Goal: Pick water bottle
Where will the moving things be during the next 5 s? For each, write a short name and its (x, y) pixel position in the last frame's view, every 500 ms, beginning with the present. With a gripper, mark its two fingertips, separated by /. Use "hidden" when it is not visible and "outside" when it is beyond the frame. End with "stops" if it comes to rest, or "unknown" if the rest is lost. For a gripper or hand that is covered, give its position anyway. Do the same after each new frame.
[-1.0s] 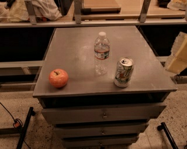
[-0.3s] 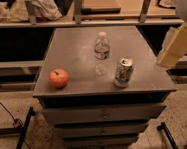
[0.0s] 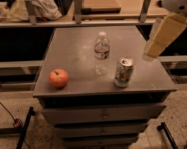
robot gripper: (147, 59)/(147, 50) (130, 50)/(129, 41) (115, 48)/(115, 39) (108, 49)/(108, 40) (106, 50)/(106, 41) (105, 52)/(105, 42) (104, 53)/(104, 43) (103, 54)/(103, 44) (101, 54)/(101, 44) (99, 55)/(100, 45) (98, 56)/(98, 45)

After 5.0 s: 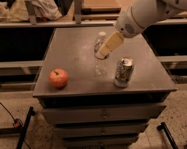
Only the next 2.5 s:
clear plastic water bottle: (102, 54) (102, 54) (102, 54) (103, 50) (104, 46) (105, 43)
robot gripper: (98, 56)/(98, 45) (97, 56)/(98, 46) (96, 56)/(97, 48) (97, 51)/(98, 43) (98, 46)/(99, 39) (99, 42)/(100, 36)

